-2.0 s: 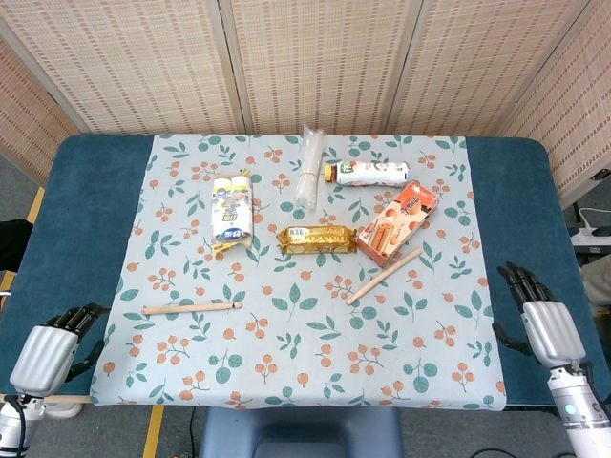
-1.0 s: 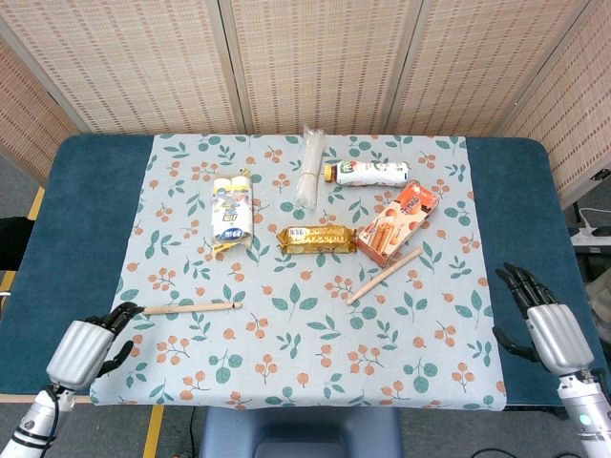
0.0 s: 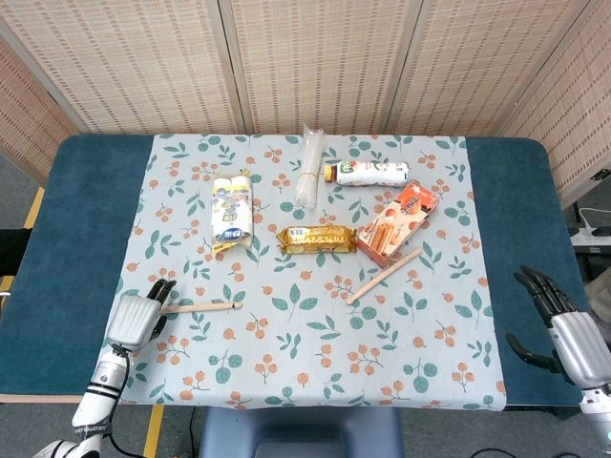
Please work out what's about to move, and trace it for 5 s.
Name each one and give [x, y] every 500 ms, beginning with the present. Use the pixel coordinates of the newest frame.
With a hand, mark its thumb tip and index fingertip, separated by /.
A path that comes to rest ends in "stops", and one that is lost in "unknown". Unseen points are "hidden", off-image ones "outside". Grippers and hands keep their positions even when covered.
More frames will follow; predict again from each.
wooden drumstick with dark mark: [192, 308] [192, 308] [192, 308] [192, 308] [192, 308] [190, 310] [186, 307] [178, 303] [168, 302] stops
left hand: [164, 318]/[175, 282] [168, 319]/[176, 285] [172, 317]/[180, 291] [175, 314]/[178, 299] [175, 315]/[179, 302] [173, 316]/[176, 303] [166, 315]/[169, 302] [155, 313]/[158, 300] [145, 312]/[148, 300] stops
right hand: [508, 336]/[515, 274] [505, 337]/[509, 276] [502, 337]/[506, 277] [499, 338]/[502, 279] [498, 339]/[499, 280] [498, 339]/[499, 280] [493, 333]/[491, 281] [476, 316]/[469, 281] [452, 289]/[445, 272] [428, 278]/[420, 262] [414, 272]/[408, 259]

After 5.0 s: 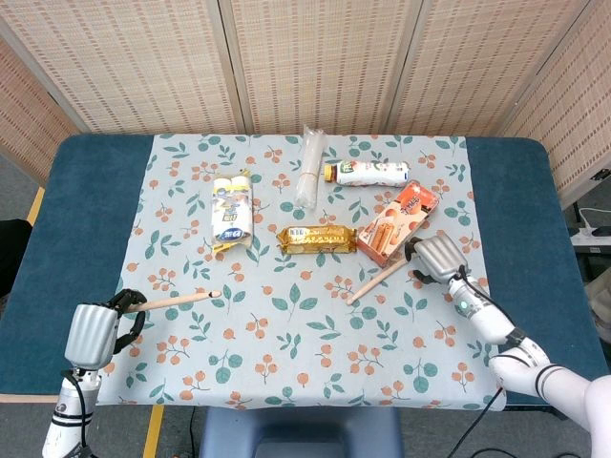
wooden drumstick with dark mark: [165, 302] [165, 303] [163, 303] [162, 303] [162, 303] [162, 303] [167, 298] [196, 283] [247, 311] [257, 314] [264, 310]
plain wooden drumstick: [385, 276] [385, 276] [384, 275] [390, 274] [396, 276] [389, 270] [385, 265] [390, 260] [379, 242] [358, 257] [348, 279]
left hand: [142, 313]/[145, 301] [142, 314]/[144, 302] [140, 314]/[143, 302] [140, 314]/[143, 302] [140, 314]/[142, 302] [139, 314]/[142, 302] [144, 309]/[147, 297] [175, 295]/[178, 282] [229, 318]/[234, 305] [238, 320]/[243, 308] [247, 316]/[251, 304]
right hand: [414, 272]/[408, 259] [409, 270]/[402, 257] [407, 271]/[401, 259] [411, 271]/[406, 260] [417, 273]/[412, 264] [414, 268]/[410, 258] [410, 266]/[407, 255] [410, 262]/[410, 251] [394, 249]/[394, 237] [371, 264]/[370, 253] [364, 286]/[362, 275]

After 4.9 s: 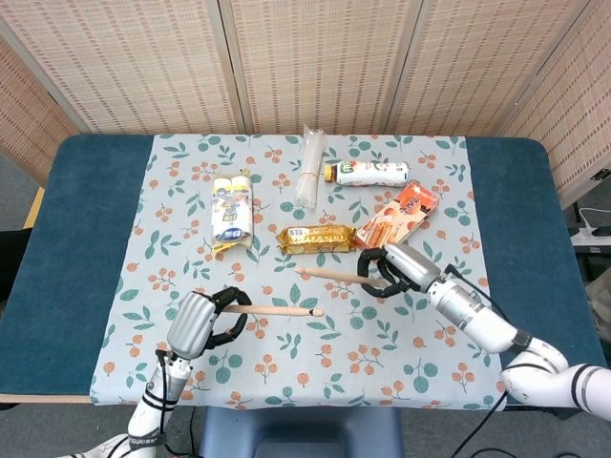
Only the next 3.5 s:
wooden drumstick with dark mark: [262, 310] [272, 311] [271, 309] [270, 308] [253, 315] [249, 314] [244, 297] [239, 295]
plain wooden drumstick: [348, 278] [347, 282] [339, 290] [336, 292] [363, 276] [383, 251] [387, 240] [387, 240]
left hand: [244, 316]/[249, 304] [255, 316]/[260, 304] [254, 314]/[259, 302] [250, 313]/[255, 301] [229, 319]/[236, 307] [216, 327]/[228, 309] [201, 333]/[216, 308] [138, 339]/[155, 309]
right hand: [364, 285]/[362, 274] [365, 290]/[362, 279] [366, 286]/[361, 276] [365, 288]/[360, 276] [389, 275]/[385, 264] [417, 269]/[409, 250] [431, 276]/[419, 248] [449, 291]/[439, 247]

